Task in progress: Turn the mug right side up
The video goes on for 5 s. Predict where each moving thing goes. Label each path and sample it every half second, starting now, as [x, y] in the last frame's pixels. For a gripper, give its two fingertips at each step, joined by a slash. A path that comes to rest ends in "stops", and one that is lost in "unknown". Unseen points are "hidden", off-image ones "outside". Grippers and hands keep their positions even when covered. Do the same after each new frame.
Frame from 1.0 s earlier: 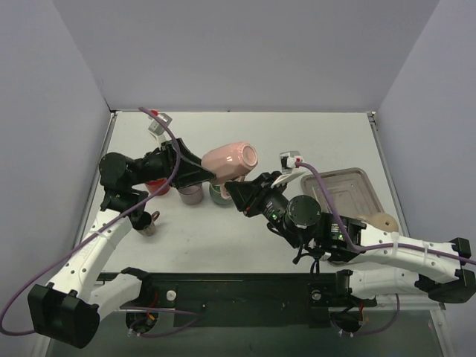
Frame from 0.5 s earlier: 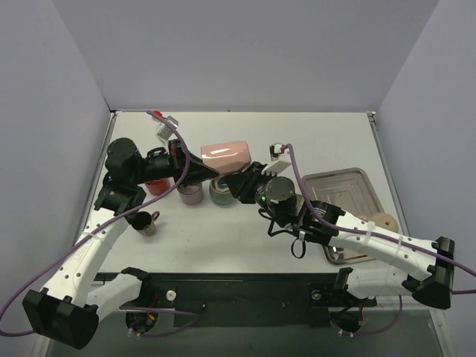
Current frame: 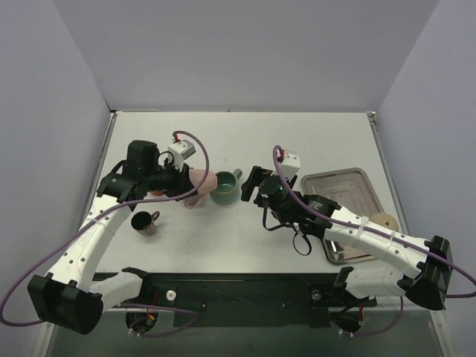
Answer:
pink mug: [199, 184] [189, 209] [185, 210] stops
round tan mug: [379, 228] [379, 228] [376, 230] [374, 231] [368, 229] [336, 205] [329, 207] [328, 208] [328, 208] [325, 200] [296, 170]
left gripper: [195, 192]/[193, 182] [186, 214]/[187, 205] [182, 220]/[184, 212] [182, 223]/[185, 213] [182, 222]/[195, 212] [181, 224]/[201, 212] [180, 225]/[201, 212] [179, 226]/[202, 213] [179, 226]/[202, 213] [183, 227]/[206, 213] [213, 191]/[214, 177]
right gripper: [244, 199]/[254, 167] [303, 183]/[325, 159] [372, 214]/[385, 203] [384, 221]/[395, 217] [377, 217]/[386, 217] [332, 187]/[342, 199] [316, 204]/[323, 201] [312, 209]/[318, 203] [312, 209]/[318, 204] [310, 206]/[316, 200] [289, 189]/[298, 184]

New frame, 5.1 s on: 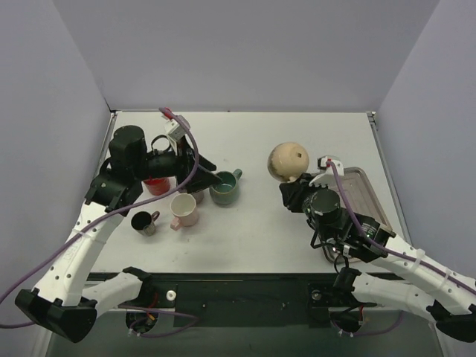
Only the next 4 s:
round tan mug: [288, 162] [245, 160] [229, 162] [211, 180] [219, 216] [225, 217] stops
left gripper: [222, 181]/[216, 167] [228, 174]/[222, 163] [220, 175]/[216, 165] [211, 187]/[211, 178] [216, 231]/[221, 221] [224, 225]/[246, 213] [162, 183]/[161, 181] [126, 165]/[108, 168] [126, 173]/[106, 177]
right gripper: [283, 184]/[292, 180] [245, 188]/[255, 184] [239, 189]/[250, 177] [253, 202]/[265, 169] [304, 196]/[324, 168] [311, 199]/[329, 170] [323, 200]/[339, 177] [329, 200]/[344, 180] [329, 199]/[342, 179]

